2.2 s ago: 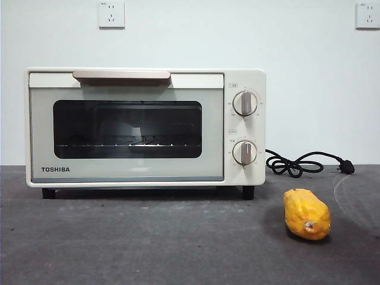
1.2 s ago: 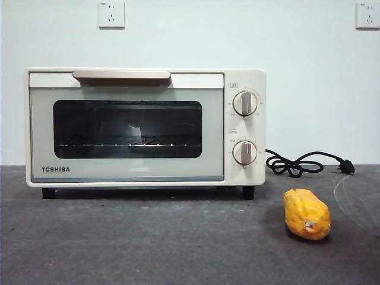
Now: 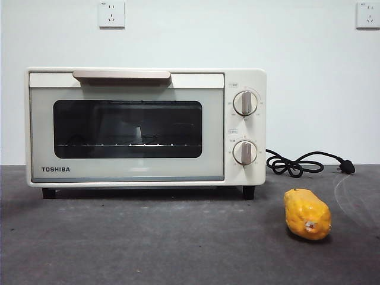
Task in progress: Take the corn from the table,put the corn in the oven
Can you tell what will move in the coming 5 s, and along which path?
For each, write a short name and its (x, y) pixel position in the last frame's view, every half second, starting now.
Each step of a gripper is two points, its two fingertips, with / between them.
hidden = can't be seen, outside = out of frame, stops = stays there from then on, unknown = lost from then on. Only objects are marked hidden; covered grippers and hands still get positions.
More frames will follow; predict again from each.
yellow corn cob: (307, 214) (307, 214) (307, 214) (307, 214) (307, 214) (307, 214) (307, 214) (309, 215) (308, 218) (274, 123) (252, 61)
right gripper: outside outside outside outside (304, 55)/(356, 46) (278, 131)/(334, 137) (270, 201)/(335, 199) (281, 211)/(322, 203) (287, 214)/(312, 205) (251, 116)/(279, 109) (227, 52)/(259, 46)

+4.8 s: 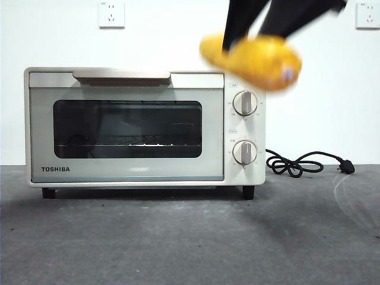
yellow corn cob: (252, 61) hidden hidden hidden hidden hidden hidden hidden (176, 8) (163, 33) (155, 57)
oven door with glass window: (127, 126) (127, 126) (127, 126) (127, 126) (126, 126) (121, 126) (120, 127) (120, 127) (120, 127) (120, 128) (119, 132)
left gripper: outside (123, 31)/(125, 28) (128, 64)/(131, 61) (133, 74)/(136, 71) (126, 73)/(129, 71) (128, 80)/(131, 77) (151, 39)/(155, 36) outside outside outside outside
right gripper: (227, 52)/(259, 46) outside outside outside outside outside outside outside outside (150, 24)/(171, 27) (144, 58)/(161, 55)

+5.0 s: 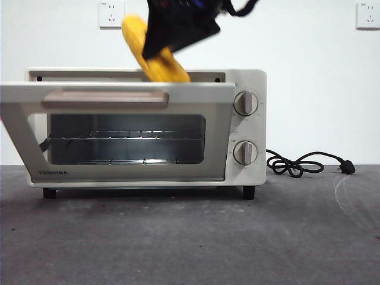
yellow corn cob: (156, 57) (136, 54) (122, 80) (119, 114) (121, 122) (118, 133) (115, 138) stops
oven door with glass window: (119, 130) (118, 187) (118, 193) stops
right gripper: (145, 58)/(161, 55) (124, 54)/(145, 52) (111, 82)/(130, 78) (112, 121)/(126, 111) (115, 132)/(125, 121) (114, 136)/(123, 124) (78, 135)/(92, 122) (69, 80)/(81, 81) (174, 4)/(179, 5) (242, 28)/(247, 32) (268, 39)/(274, 43)

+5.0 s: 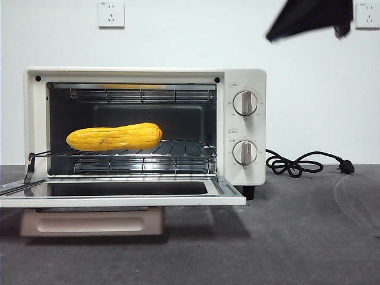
yellow corn cob: (115, 138) (115, 138) (115, 138) (115, 138) (117, 133) (121, 129) (128, 132) stops
oven door with glass window: (118, 193) (118, 193) (118, 193) (118, 193) (118, 179) (120, 155) (128, 126) stops
left gripper: outside outside outside outside outside (6, 184)/(7, 181) (39, 126)/(41, 123) (40, 108)/(42, 105) (40, 77)/(42, 74) outside outside
right gripper: (268, 38)/(274, 42) (269, 56)/(276, 60) (269, 57)/(276, 61) (269, 57)/(276, 61) (269, 56)/(276, 61) (269, 57)/(276, 61) (269, 57)/(276, 62) (271, 59)/(278, 64) (270, 59)/(277, 64) (268, 58)/(275, 62) (271, 61)/(278, 66)

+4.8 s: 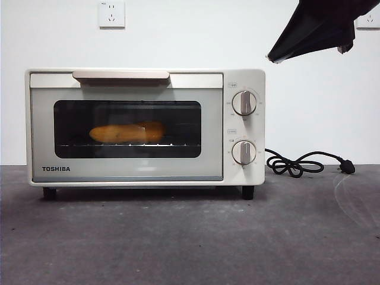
right gripper: (268, 58)/(275, 62) (276, 67)/(283, 71) (284, 76)/(291, 80) (301, 86)/(309, 90) (296, 80)/(303, 84) (295, 80)/(303, 84) (295, 80)/(303, 84) (295, 80)/(303, 84) (298, 79)/(305, 84) (327, 71)/(334, 75) outside

